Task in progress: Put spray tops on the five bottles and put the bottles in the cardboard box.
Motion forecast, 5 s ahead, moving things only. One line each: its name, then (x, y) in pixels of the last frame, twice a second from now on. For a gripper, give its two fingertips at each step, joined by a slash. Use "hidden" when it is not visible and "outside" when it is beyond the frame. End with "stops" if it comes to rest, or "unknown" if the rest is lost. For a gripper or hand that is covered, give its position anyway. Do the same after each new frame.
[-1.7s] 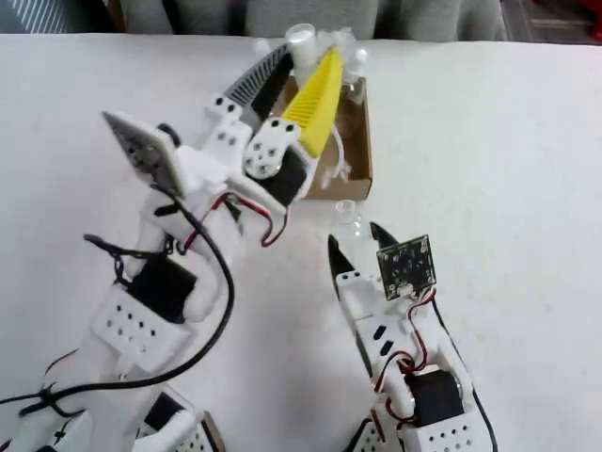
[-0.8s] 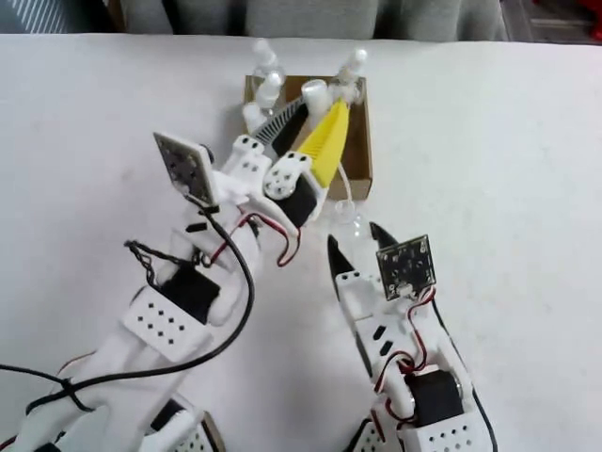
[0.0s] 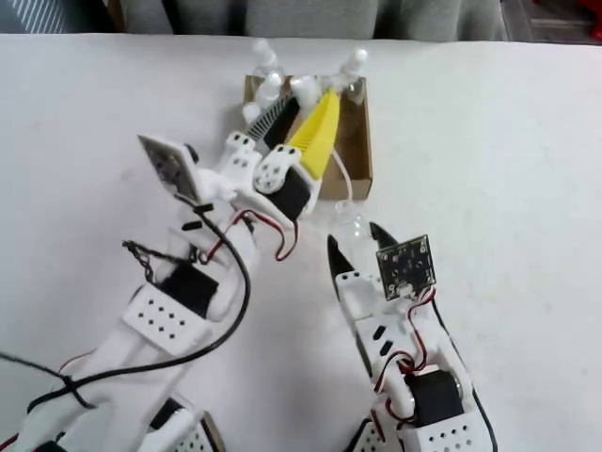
white spray top with tube: (314, 109) (331, 146) (343, 176) (353, 191) (380, 187) (409, 167) (408, 147) (383, 142) (362, 105) (346, 89) (342, 86)
clear plastic bottle: (351, 240) (356, 239) (360, 238) (364, 237) (382, 228) (405, 206) (388, 173) (365, 167) (356, 140) (342, 126) (338, 122)
left gripper: (295, 96)/(334, 89) (313, 132)/(348, 128) (327, 163)/(361, 163) (336, 179)/(384, 197) (333, 200)/(398, 244) (303, 235)/(366, 284) (228, 230)/(237, 233) (185, 237)/(192, 237) (170, 238)/(176, 239) stops
right gripper: (331, 234)/(371, 222) (335, 234)/(375, 221) (339, 236)/(378, 222) (345, 237)/(384, 225) (364, 222)/(406, 215) (385, 191)/(431, 187) (376, 163)/(428, 154) (355, 158)/(406, 145) (337, 124)/(386, 115) (323, 111)/(366, 104) (320, 107)/(359, 102)

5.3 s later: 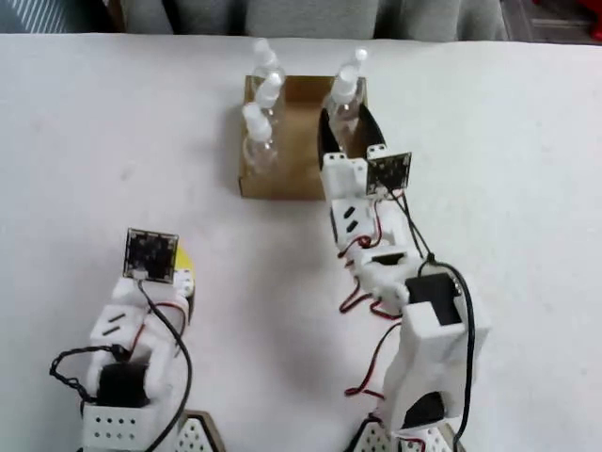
right gripper: (324, 108)/(361, 104) (325, 108)/(362, 104) (326, 108)/(362, 104) (327, 111)/(363, 106) (327, 113)/(364, 110) (328, 115)/(365, 112) (327, 118)/(373, 114) (327, 120)/(379, 116) (341, 131)/(389, 124) (372, 152)/(406, 144) (396, 165)/(415, 163)

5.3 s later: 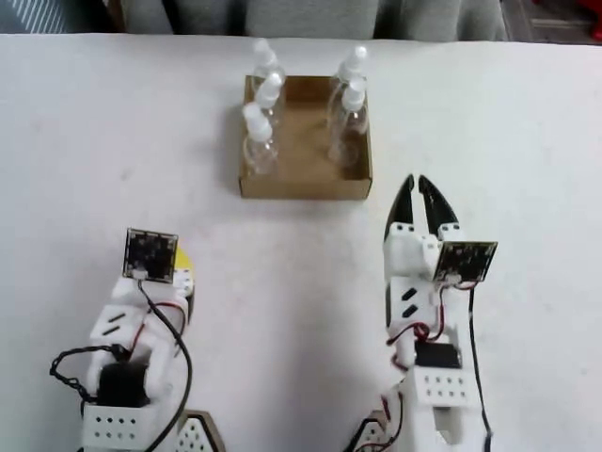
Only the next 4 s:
left gripper: (169, 242)/(175, 243) (171, 245)/(176, 246) (176, 281)/(182, 282) (179, 303)/(185, 304) stops
right gripper: (411, 173)/(420, 174) (404, 218)/(413, 220) (392, 281)/(400, 282) (388, 309)/(395, 310) stops

